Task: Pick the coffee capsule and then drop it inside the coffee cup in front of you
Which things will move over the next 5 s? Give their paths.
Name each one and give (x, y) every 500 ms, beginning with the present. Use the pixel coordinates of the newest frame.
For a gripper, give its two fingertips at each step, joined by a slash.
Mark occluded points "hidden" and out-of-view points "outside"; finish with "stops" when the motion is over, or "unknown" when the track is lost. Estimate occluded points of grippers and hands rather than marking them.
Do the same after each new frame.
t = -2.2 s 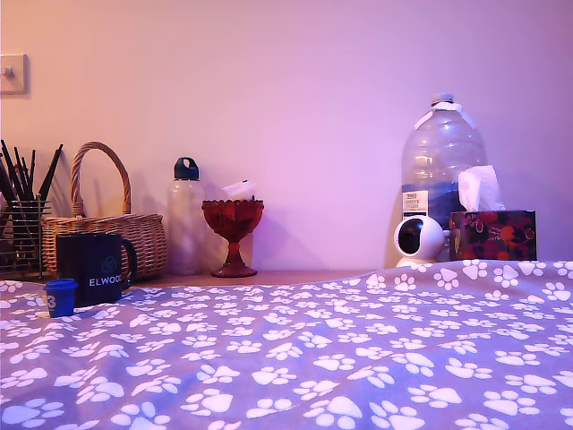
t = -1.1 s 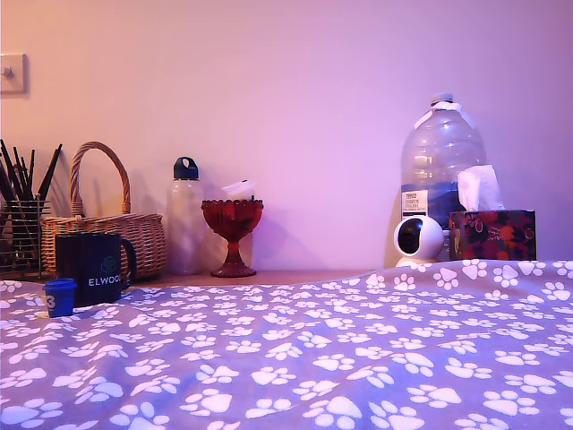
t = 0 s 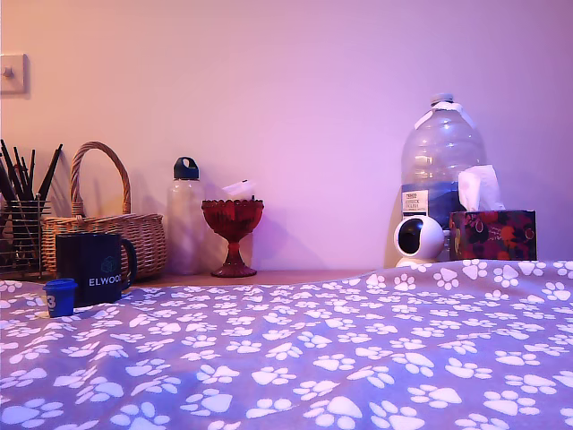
blue coffee capsule: (60, 297) (60, 297) (60, 297) (60, 297) (60, 297) (60, 297) (60, 297) (60, 297) (59, 296) (59, 268) (57, 219)
gripper: outside outside/(18, 226) outside/(30, 242) outside/(39, 267) (14, 288)/(67, 284) (30, 305)/(80, 301) (49, 299)/(95, 295) (55, 304)/(88, 302) (62, 298)/(80, 297) (65, 262)/(83, 261) (60, 210)/(78, 209)

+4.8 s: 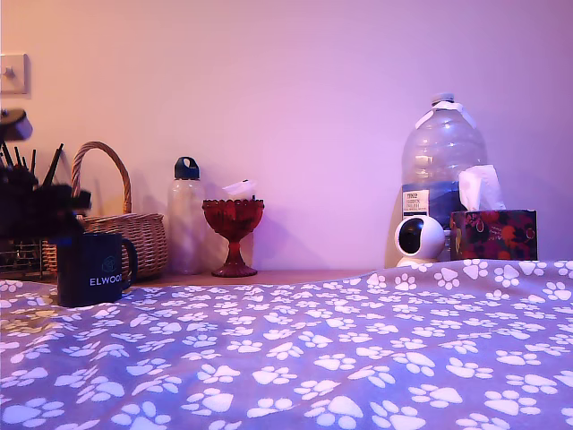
blue coffee capsule: (60, 228) (54, 207) (69, 157) (71, 131) (84, 168) (83, 208) (83, 208) hidden hidden hidden hidden
black coffee capsule: hidden hidden hidden hidden hidden hidden hidden hidden hidden (330, 325) (334, 340)
gripper: (62, 233)/(80, 232) (56, 218)/(75, 216) (72, 167)/(89, 165) (71, 143)/(88, 140) (85, 180)/(101, 178) (84, 221)/(101, 219) (84, 222)/(101, 220) (71, 228)/(109, 223) (71, 235)/(107, 230) (100, 156)/(105, 154) (90, 199)/(90, 199)

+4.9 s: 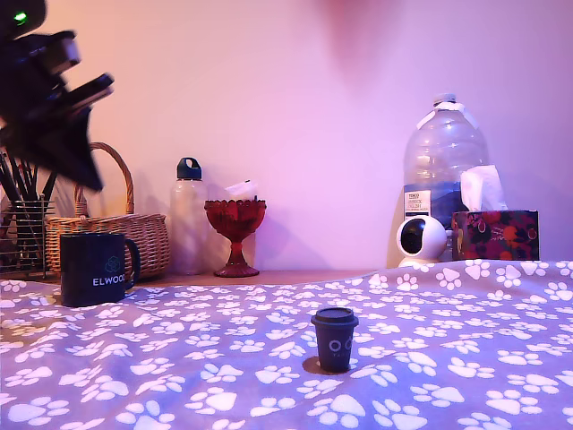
gripper: (97, 188)/(98, 188) (109, 141)/(109, 141) (109, 97)/(109, 97) (95, 71)/(95, 71) (93, 58)/(93, 58) (113, 55)/(113, 55) (133, 54)/(133, 54) (138, 141)/(138, 141) (190, 216)/(190, 216) (197, 221)/(216, 220) (192, 221)/(222, 220)

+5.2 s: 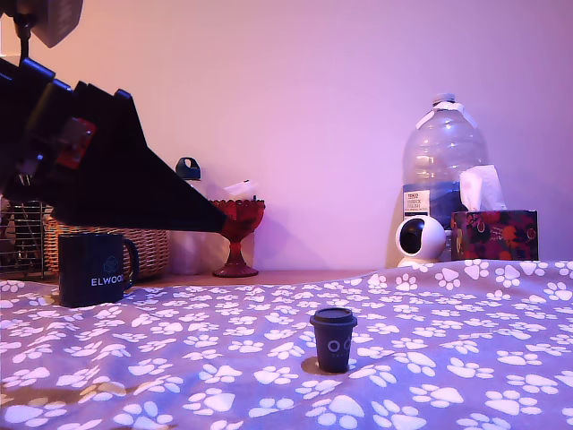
gripper: (192, 221)/(223, 219) (220, 247)/(253, 250) (246, 277)/(279, 284) (283, 257)/(317, 259) (302, 299)/(335, 308) (302, 321)/(336, 333) (320, 303)/(354, 313) (351, 331)/(388, 344) (348, 335)/(381, 348) (348, 343)/(368, 353) (347, 344)/(368, 354)

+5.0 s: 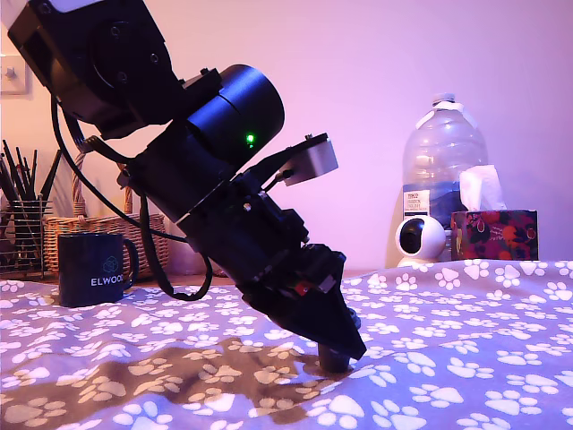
black coffee capsule: (337, 340) (323, 264) (268, 236) (207, 200) (146, 186) (94, 184) (48, 182) (40, 181) (40, 173) (45, 140) (52, 130)
gripper: (347, 344)/(368, 354) (329, 273)/(349, 276) (274, 243)/(293, 242) (210, 208)/(228, 204) (148, 195)/(166, 191) (99, 192)/(119, 189) (44, 190)/(66, 189) (39, 188)/(62, 186) (39, 188)/(62, 186) (40, 146)/(63, 145) (50, 140)/(72, 139)

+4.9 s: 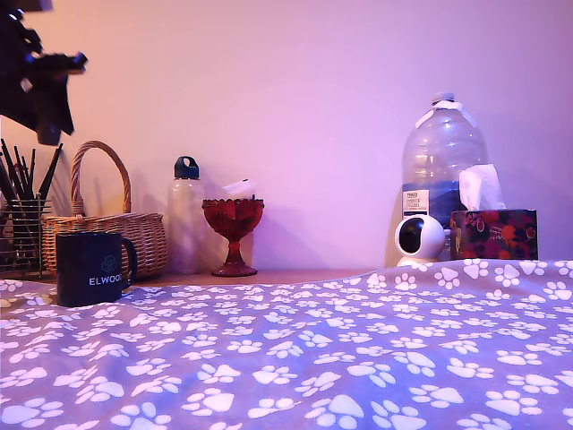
black coffee capsule: (48, 125) (67, 154) (85, 184) (85, 197) (85, 210) (83, 220) (85, 217) (86, 215) hidden hidden hidden
gripper: (46, 132)/(68, 131) (61, 152)/(83, 152) (83, 191)/(103, 191) (87, 217)/(106, 217) (87, 223)/(107, 223) (78, 232)/(98, 233) (82, 226)/(102, 227) (83, 224)/(103, 225) (84, 224)/(106, 225) (84, 212)/(124, 211) (89, 140)/(104, 139)

